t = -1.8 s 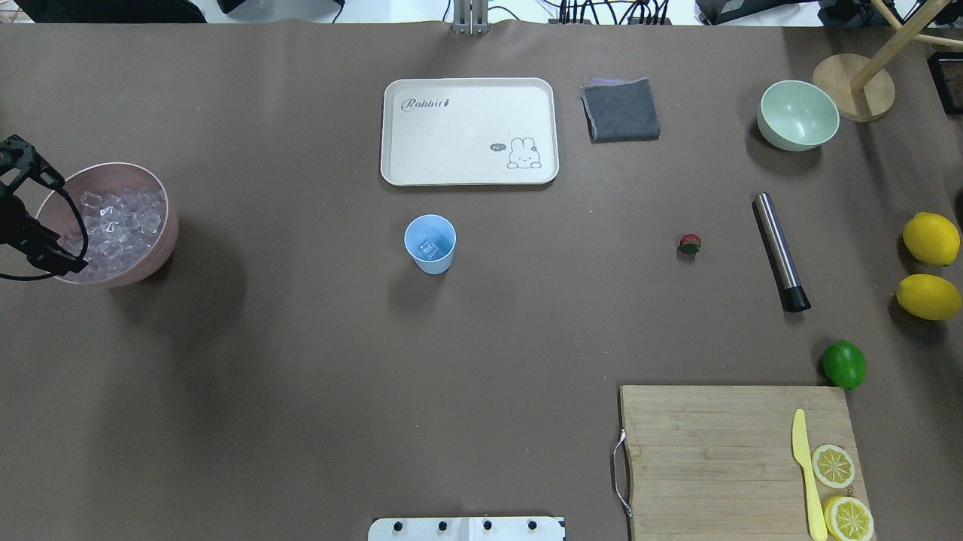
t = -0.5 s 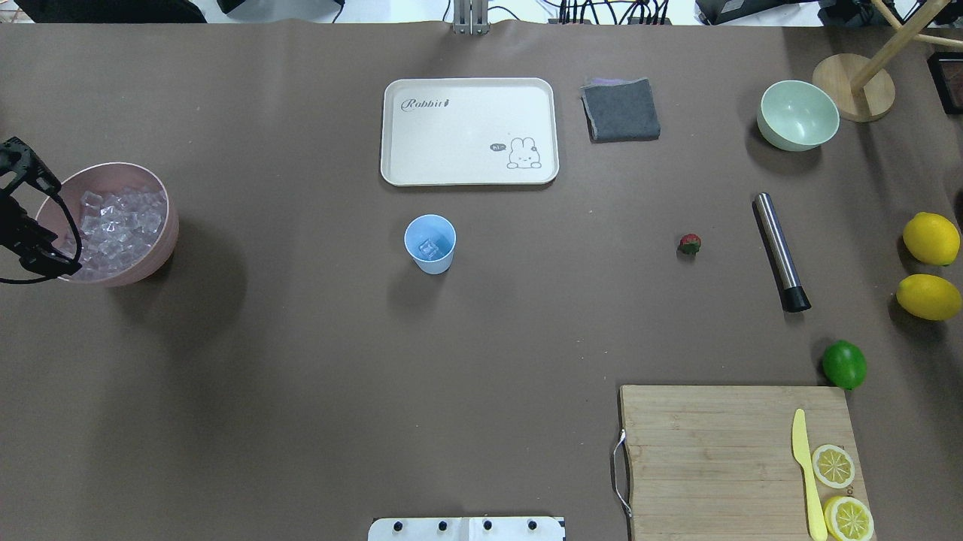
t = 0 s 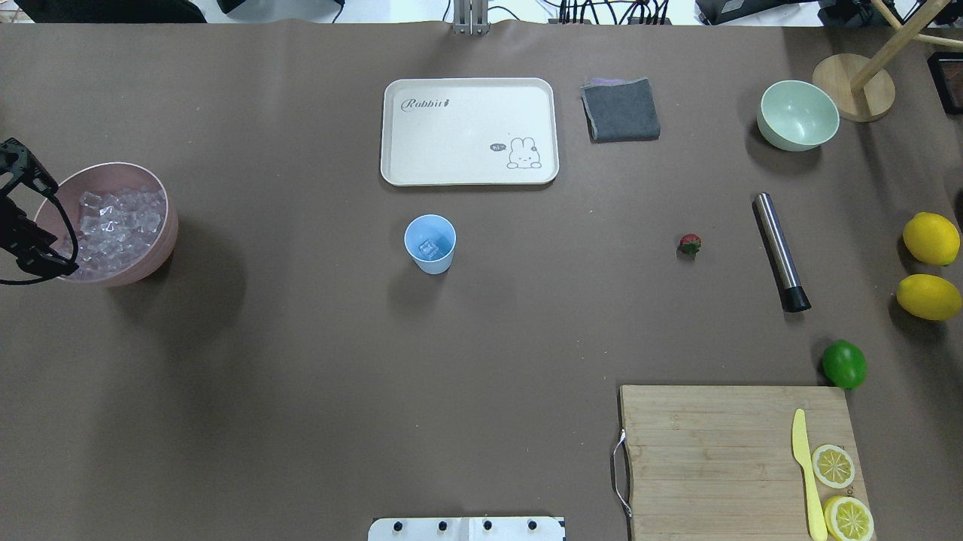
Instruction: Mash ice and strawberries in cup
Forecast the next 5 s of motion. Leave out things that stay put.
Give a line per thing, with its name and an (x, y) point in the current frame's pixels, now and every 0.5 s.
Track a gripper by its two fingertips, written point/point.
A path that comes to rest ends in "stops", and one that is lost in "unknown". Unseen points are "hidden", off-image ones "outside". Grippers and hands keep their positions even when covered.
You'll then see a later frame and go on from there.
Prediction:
clear ice cube: (71, 261) (69, 263) (66, 263) (62, 245) (71, 193) (173, 132) (306, 166) (370, 195) (401, 212) (432, 229) (430, 238)
robot's left gripper: (52, 244)/(73, 270) (52, 244)/(72, 270) (59, 251)/(69, 264) (60, 240)/(70, 252) (58, 177)/(70, 188) (161, 113)/(178, 118) (308, 160)/(325, 162) (412, 208)/(429, 210) (425, 207)/(441, 209) (430, 219)/(447, 222) (425, 223)/(443, 226)

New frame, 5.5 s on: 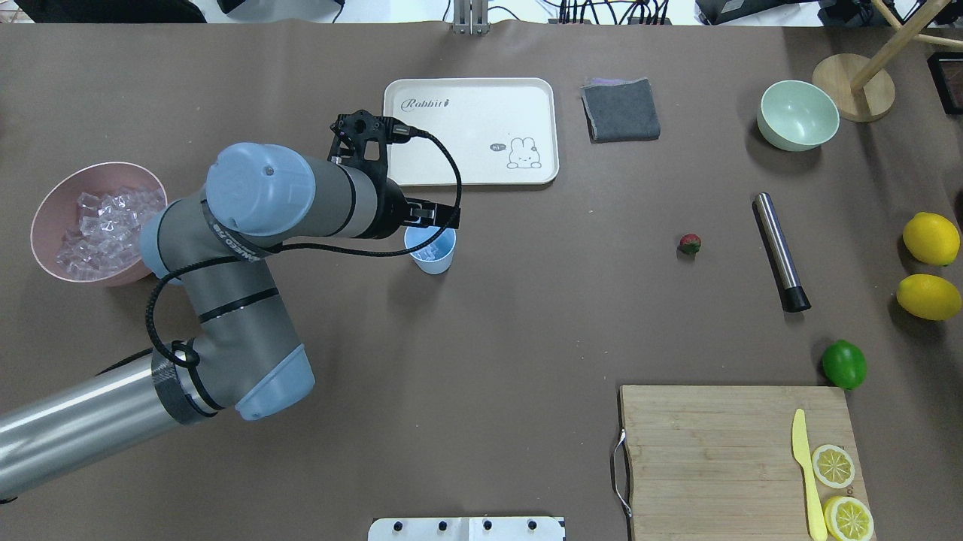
red strawberry: (689, 243) (689, 243) (689, 243) (689, 243) (689, 243) (689, 243) (689, 243) (689, 243) (688, 243) (683, 230) (645, 193)
robot's left gripper: (396, 208)/(450, 215) (303, 158)/(358, 166) (167, 122)/(220, 136) (93, 103)/(146, 119) (84, 100)/(138, 116) (83, 99)/(137, 115) (83, 100)/(137, 116) (83, 100)/(137, 116) (83, 101)/(137, 117) (83, 101)/(137, 117) (60, 93)/(116, 107)
robot's right gripper: outside outside (839, 146)/(894, 141) (725, 187)/(778, 181) (685, 229)/(736, 221) (676, 243)/(726, 233) (675, 248)/(721, 239) (677, 249)/(714, 242) (678, 250)/(708, 244) (677, 235)/(695, 232) (650, 188)/(668, 184)

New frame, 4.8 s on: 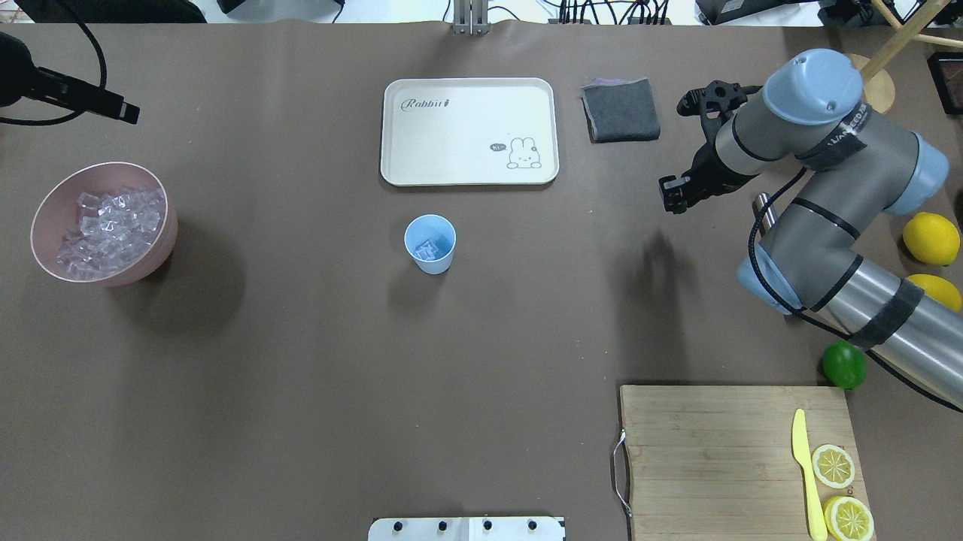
red strawberry: (677, 206) (601, 176) (508, 196) (446, 244) hidden hidden hidden hidden (439, 243) stops
robot's left gripper: (79, 99)/(133, 114) (3, 90)/(63, 101) outside outside outside outside outside outside outside outside outside
robot's right gripper: (668, 208)/(686, 204) (602, 164)/(620, 160) (494, 196)/(513, 191) (438, 248)/(457, 241) (412, 251)/(431, 244) (408, 246)/(427, 239) (408, 244)/(427, 237) (406, 241)/(434, 232) (404, 225)/(461, 210) (518, 166)/(578, 161) (692, 144)/(751, 139)

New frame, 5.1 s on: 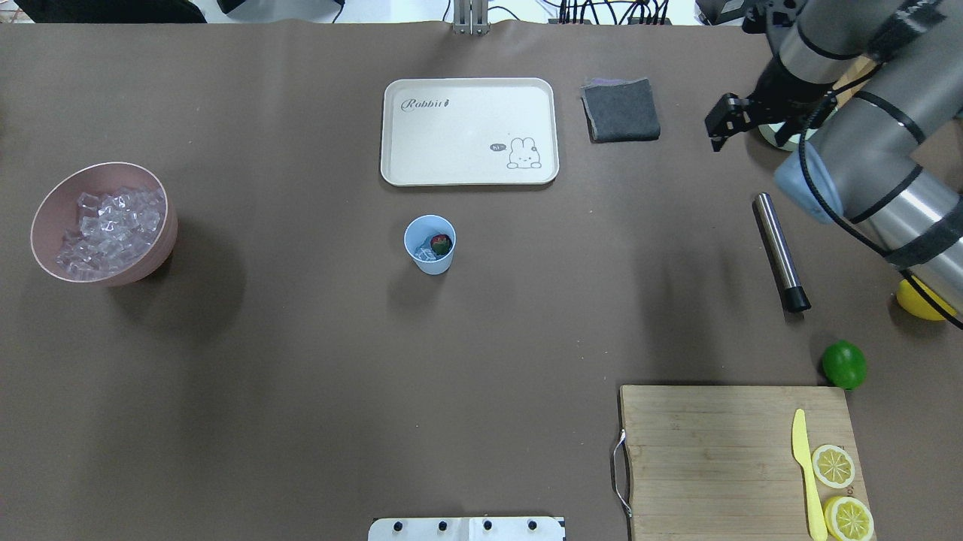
steel muddler with black tip: (781, 252) (781, 252) (781, 252) (781, 252) (781, 252) (779, 249) (776, 244) (769, 226) (755, 188) (741, 150) (708, 132)
robot's right gripper: (711, 147)/(770, 142) (771, 164)/(828, 161) (758, 185)/(811, 181) (751, 205)/(803, 201) (748, 213)/(800, 209) (749, 218)/(798, 213) (759, 222)/(780, 220) (757, 194)/(772, 192) (747, 144)/(763, 143) (714, 105)/(729, 102) (681, 83)/(695, 77)

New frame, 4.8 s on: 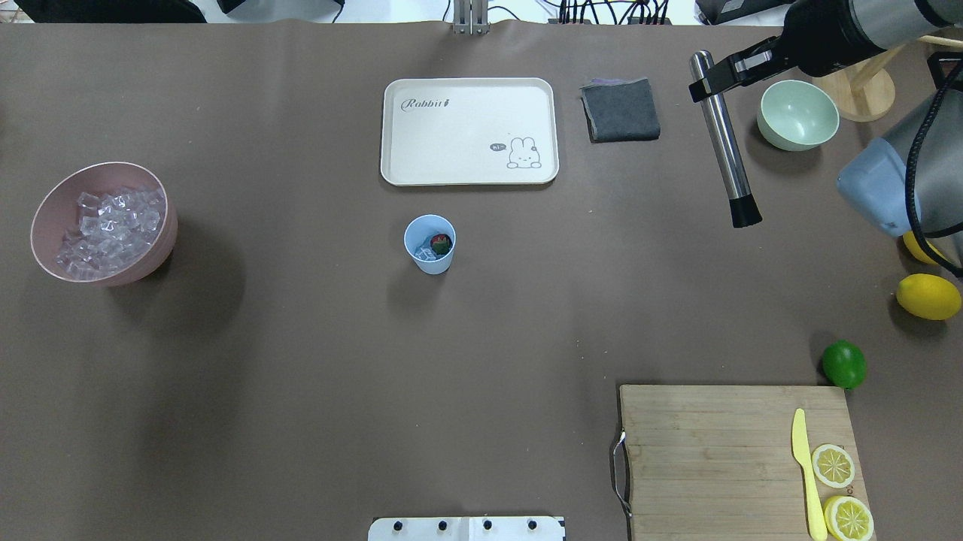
steel muddler with black tip: (724, 140) (669, 124) (531, 134) (443, 154) (423, 155) (426, 147) (421, 152) (409, 170) (405, 179) (406, 181) (411, 187)
robot's right gripper: (694, 91)/(708, 86) (648, 73)/(661, 65) (493, 83)/(509, 72) (398, 109)/(417, 98) (406, 98)/(426, 87) (412, 89)/(433, 76) (392, 125)/(411, 112) (376, 145)/(395, 132) (374, 148)/(392, 136) (376, 148)/(395, 138) (384, 148)/(402, 138)

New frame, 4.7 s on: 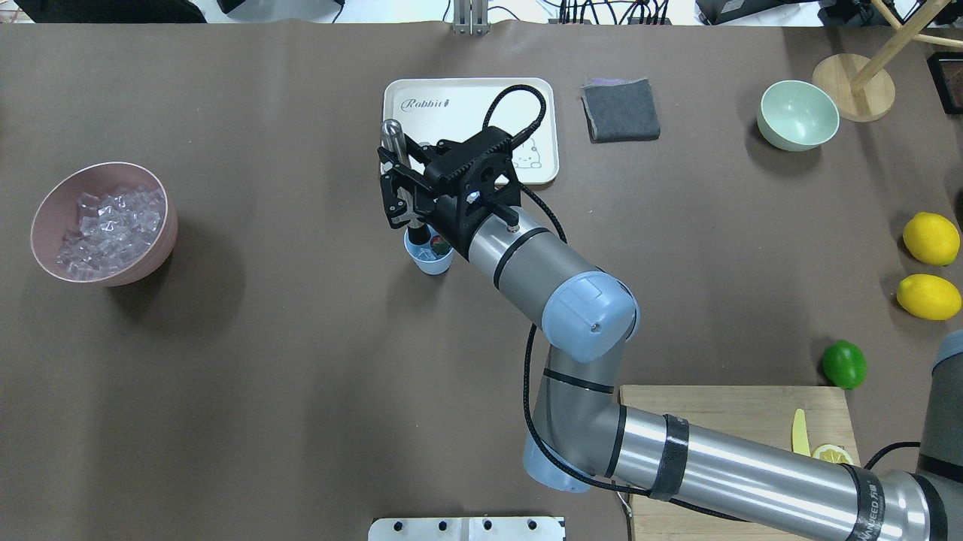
steel muddler with black tip: (406, 182) (413, 189) (419, 197) (426, 204) (419, 193) (415, 169) (421, 166) (424, 173) (423, 186) (422, 198) (420, 198)
robot's right gripper: (378, 148)/(397, 137) (386, 150)/(404, 140) (396, 162)/(414, 152) (400, 173)/(417, 164) (391, 164)/(408, 155) (391, 131)/(409, 122) (397, 127)/(416, 118) (399, 136)/(417, 127) (397, 153)/(414, 144) (398, 170)/(415, 161) (392, 160)/(409, 151)

